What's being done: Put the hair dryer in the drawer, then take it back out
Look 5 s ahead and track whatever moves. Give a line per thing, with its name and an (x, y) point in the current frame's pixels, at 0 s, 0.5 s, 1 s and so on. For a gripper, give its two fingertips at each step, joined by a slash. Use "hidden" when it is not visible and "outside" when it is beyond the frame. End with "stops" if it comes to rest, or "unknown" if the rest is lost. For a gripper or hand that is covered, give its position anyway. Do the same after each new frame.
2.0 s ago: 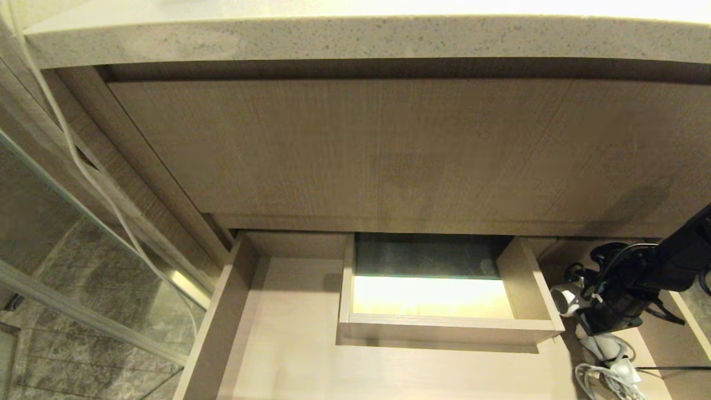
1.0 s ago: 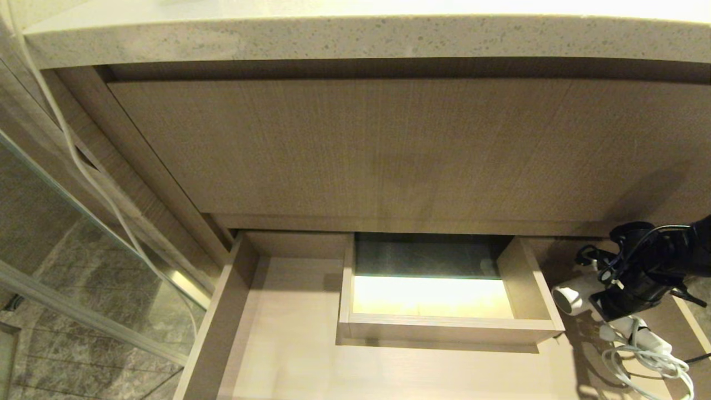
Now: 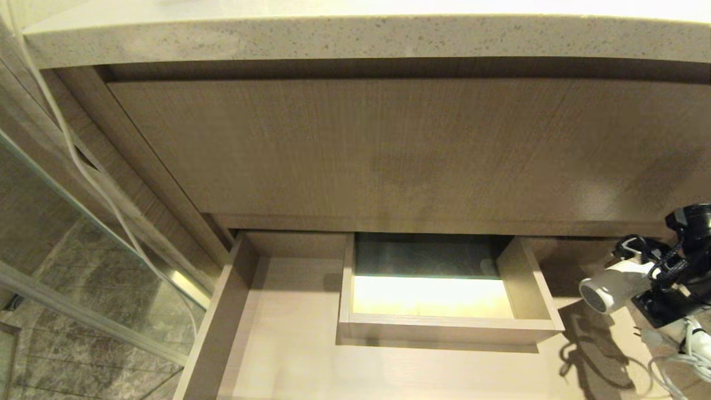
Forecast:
robot's right gripper: (637, 308)/(655, 300) outside outside outside outside outside outside outside outside outside outside

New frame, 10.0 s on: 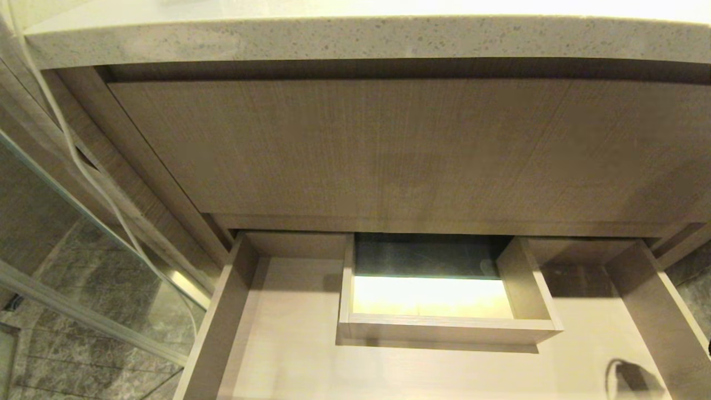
light wooden drawer: (448, 331) (448, 331) (448, 331) (448, 331) (448, 331) (448, 329) (448, 327) (447, 323) (445, 317) (444, 308) (444, 306)

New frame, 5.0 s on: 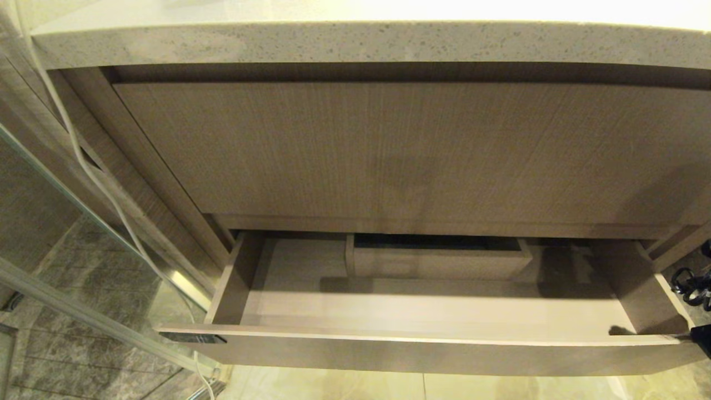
light wooden drawer: (444, 306) (441, 287) (440, 280) (440, 276) (440, 277) (441, 264) (442, 256) stops
robot's right gripper: outside (706, 335)/(708, 335) (705, 318)/(706, 317) (677, 291)/(679, 291) (664, 276)/(665, 275) (663, 216)/(664, 215) (661, 222)/(663, 221) (668, 235)/(669, 234) outside outside outside

